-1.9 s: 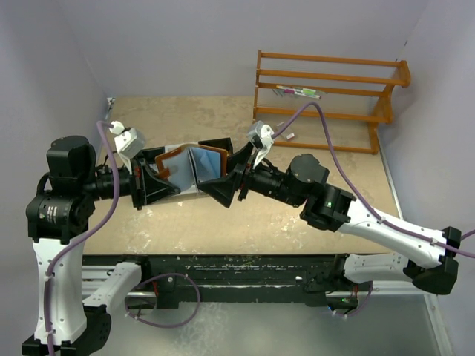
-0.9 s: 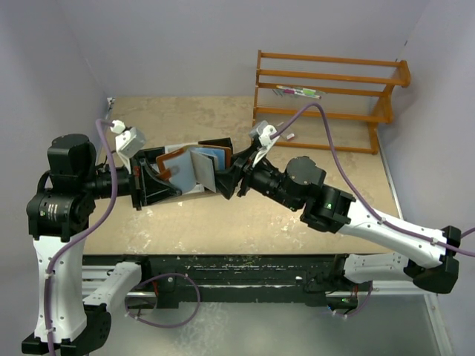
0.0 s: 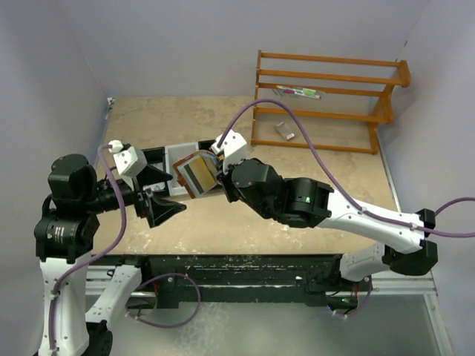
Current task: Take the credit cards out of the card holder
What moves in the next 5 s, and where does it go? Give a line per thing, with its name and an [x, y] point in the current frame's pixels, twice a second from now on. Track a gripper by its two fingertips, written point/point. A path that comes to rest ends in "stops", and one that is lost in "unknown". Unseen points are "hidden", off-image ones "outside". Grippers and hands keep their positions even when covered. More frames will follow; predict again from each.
gold card with black stripe: [198, 176] [196, 178] [189, 178] [189, 178] [191, 179] [194, 179] [194, 177] [194, 175] [195, 176] [195, 178] [205, 174]
robot's left gripper: [173, 176]/[186, 203] [182, 172]/[192, 192] [182, 177]/[190, 197] [189, 188]/[190, 197] [189, 191]/[189, 192] [190, 196]/[190, 197] [190, 193]/[190, 194] [189, 190]/[189, 191] [190, 194]/[190, 194] [189, 195]/[189, 196] [189, 198]/[189, 199]
robot's right gripper: [219, 174]/[219, 173] [224, 173]/[225, 172] [211, 176]/[212, 176] [211, 180]/[211, 179] [213, 177]/[214, 176] [219, 177]/[219, 176] [231, 162]/[240, 153] [232, 170]/[232, 155] [209, 179]/[209, 171] [203, 178]/[203, 178] [205, 181]/[205, 181]

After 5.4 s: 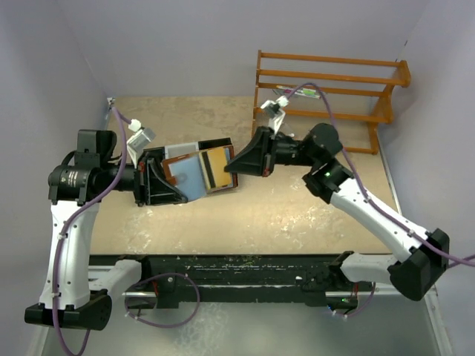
brown leather card holder: [200, 173] [192, 165] [189, 159] [189, 162] [190, 159] [191, 152] [195, 146] [193, 157] [191, 191] [183, 208] [183, 199]
gold card with black stripe: [215, 168] [242, 155] [226, 158] [224, 165] [223, 166] [222, 165] [222, 165] [222, 165] [222, 165] hidden [222, 165]
gold card with black stripe: hidden [204, 163] [201, 157] [201, 160] [202, 158] [205, 149] [210, 143] [207, 152] [196, 178] [186, 194] [184, 188]
robot's left gripper: [188, 197]/[188, 198] [182, 188]/[183, 189] [176, 180]/[176, 181] [176, 183]/[176, 184] [176, 183]/[177, 184] [179, 176]/[180, 176] [185, 170]/[185, 171] [184, 169]/[185, 191] [168, 169]/[177, 202] [178, 173]/[183, 198] [184, 189]/[184, 189]
robot's right gripper: [224, 167]/[224, 167] [249, 156]/[249, 156] [224, 157]/[224, 157] [219, 164]/[219, 164] [218, 158]/[227, 158] [227, 141]/[241, 133] [222, 178]/[224, 159] [212, 154]/[212, 154] [207, 179]/[207, 178] [196, 197]/[196, 197] [188, 203]/[191, 182]

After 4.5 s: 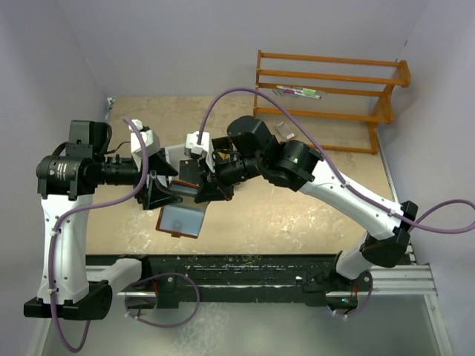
brown leather card holder: [183, 208] [183, 200] [185, 195] [188, 199] [196, 202] [199, 205] [201, 194] [202, 168] [200, 162] stops
gold card with black stripe: [186, 194] [184, 188] [184, 184] [184, 187] [188, 192] [188, 196] [189, 187] [190, 166] [192, 163] [192, 166] [191, 167]
robot's left gripper: [179, 174]/[183, 199] [184, 188]/[184, 189] [184, 175]/[184, 175] [185, 171]/[185, 192] [187, 192]/[186, 205] [187, 190]/[187, 207] [189, 191]/[189, 192] [188, 167]/[189, 167] [192, 166]/[192, 166] [192, 171]/[192, 171] [191, 172]/[191, 173]
robot's right gripper: [195, 197]/[195, 197] [189, 203]/[193, 182] [194, 176]/[194, 170] [184, 182]/[184, 181] [190, 195]/[190, 194] [190, 193]/[190, 193] [192, 182]/[197, 164] [219, 152]/[226, 140] [195, 178]/[200, 171] [197, 176]/[201, 170] [197, 169]/[199, 167]

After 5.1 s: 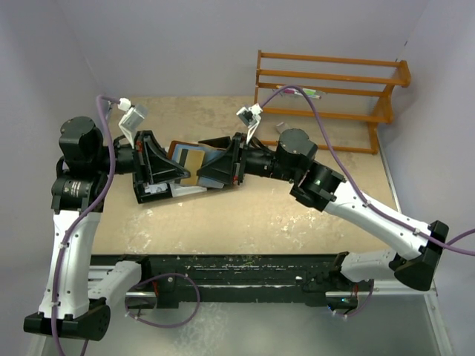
brown leather card holder: [199, 165] [198, 168] [197, 164] [195, 167] [187, 201] [187, 207] [199, 200] [205, 209] [205, 205] stops
gold card with black stripe: [191, 167] [190, 168] [220, 160] [243, 155] [227, 159] [219, 156] [218, 161] stops
robot's left gripper: [191, 173]/[191, 173] [191, 182]/[190, 185] [191, 181]/[190, 183] [180, 171]/[180, 174] [172, 196]/[172, 198] [172, 193]/[173, 197] [184, 187]/[184, 189] [215, 196]/[214, 204] [152, 137]/[169, 157] [111, 159]/[132, 162] [133, 181]/[153, 184]
robot's right gripper: [198, 169]/[199, 167] [197, 163]/[197, 163] [220, 163]/[220, 163] [248, 153]/[248, 153] [229, 159]/[229, 159] [221, 152]/[223, 152] [225, 140]/[245, 136] [272, 147]/[297, 148] [307, 158]/[333, 168] [345, 168]/[368, 185] [346, 172]/[370, 188]

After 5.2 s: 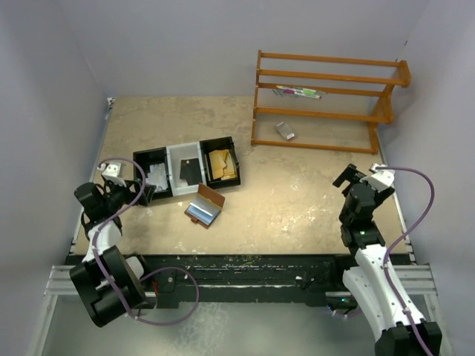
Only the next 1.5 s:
robot's left gripper: [134, 181]/[155, 186] [136, 181]/[157, 186] [136, 186]/[161, 191] [137, 189]/[162, 194]
robot's right gripper: [347, 171]/[372, 185] [336, 176]/[363, 185] [330, 184]/[357, 188] [329, 183]/[356, 188]

